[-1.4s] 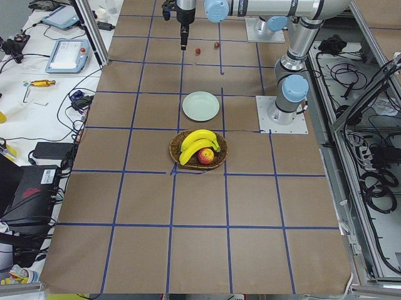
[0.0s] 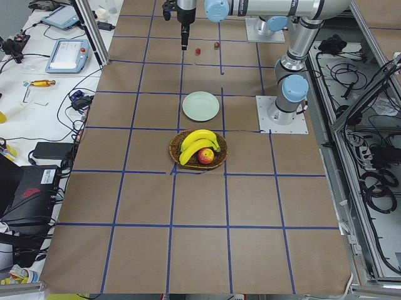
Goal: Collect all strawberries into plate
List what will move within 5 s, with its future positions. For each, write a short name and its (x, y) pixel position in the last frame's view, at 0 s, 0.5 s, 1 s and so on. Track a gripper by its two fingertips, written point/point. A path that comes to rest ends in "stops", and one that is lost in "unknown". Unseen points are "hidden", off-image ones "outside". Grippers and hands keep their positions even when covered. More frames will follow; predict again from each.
red strawberry: hidden hidden hidden hidden hidden hidden hidden hidden hidden (200, 67) (208, 70)
robot's right gripper: outside outside outside (184, 11)/(183, 4) (186, 28)/(184, 21) (186, 32)/(185, 25) (188, 33)/(188, 29) (183, 30)/(183, 28) (183, 47)/(183, 44) (199, 69)/(200, 66) (200, 71)/(201, 65)

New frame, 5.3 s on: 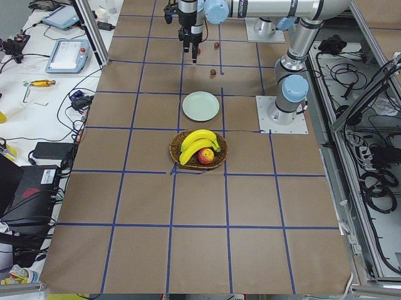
red strawberry: (198, 51) (198, 51) (198, 51) (194, 54) (193, 61) (193, 69) stops
red strawberry: (217, 45) (217, 45) (217, 45) (217, 45) (217, 45) (217, 45) (217, 45) (217, 45) (218, 46) (214, 46) (206, 47)
robot's right gripper: (195, 63)/(196, 54) (195, 52)/(195, 44) (199, 55)/(198, 48) (196, 55)/(197, 52) (193, 67)/(194, 65) (194, 71)/(195, 66) (203, 52)/(203, 43) (219, 48)/(216, 39) (221, 49)/(218, 41) (220, 51)/(218, 43) (218, 49)/(217, 46)

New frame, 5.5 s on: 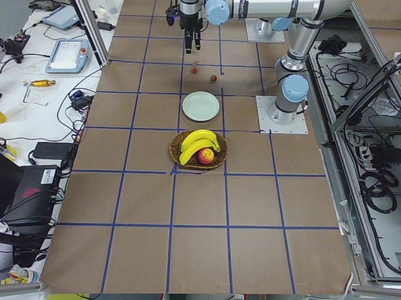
red strawberry: (198, 47) (196, 64) (196, 73) (193, 76) (188, 78) stops
robot's left gripper: (189, 54)/(189, 42) (189, 54)/(189, 42) (189, 54)/(189, 42) (189, 54)/(189, 41) (189, 53)/(189, 41) (189, 54)/(189, 42) (190, 58)/(190, 45) (194, 77)/(193, 65) (187, 86)/(186, 76) (186, 86)/(185, 78) (185, 83)/(184, 79)
robot's right gripper: (199, 50)/(200, 48) (196, 68)/(197, 65) (198, 77)/(199, 74) (196, 66)/(198, 59) (199, 26)/(198, 18) (202, 1)/outside outside stops

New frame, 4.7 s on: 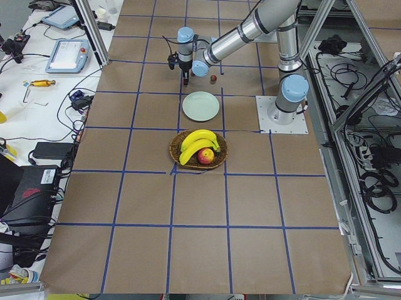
red strawberry: (214, 78) (214, 78) hidden hidden (214, 78) (214, 78) (214, 78) (210, 82) (205, 87) (203, 91) (203, 94)
red strawberry: (185, 81) (188, 81) (193, 88) (201, 100) (201, 102) stops
robot's left gripper: (186, 86)/(186, 79) (185, 82)/(185, 78) (199, 94)/(200, 91) (203, 101)/(204, 97) (203, 88)/(203, 80) (210, 78)/(209, 71) (213, 81)/(212, 75) (213, 80)/(213, 77) (203, 82)/(203, 79) (203, 96)/(204, 92) (201, 93)/(201, 83)

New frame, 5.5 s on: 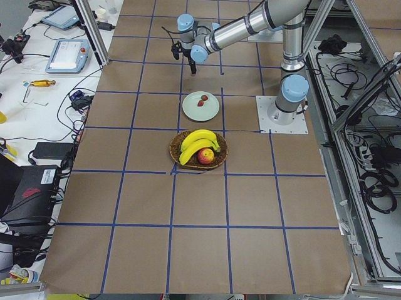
red strawberry: (194, 71) (195, 73) (193, 71) (196, 84) (200, 100) (205, 103) (209, 106) (211, 107) stops
robot's left gripper: (194, 74)/(191, 63) (196, 76)/(193, 67) (194, 74)/(193, 70) (193, 82)/(193, 78) (201, 105)/(202, 101) (201, 109)/(202, 100) (189, 73)/(190, 61) (188, 44)/(189, 32) (190, 38)/(192, 26) (194, 43)/(195, 31) (194, 44)/(195, 32)

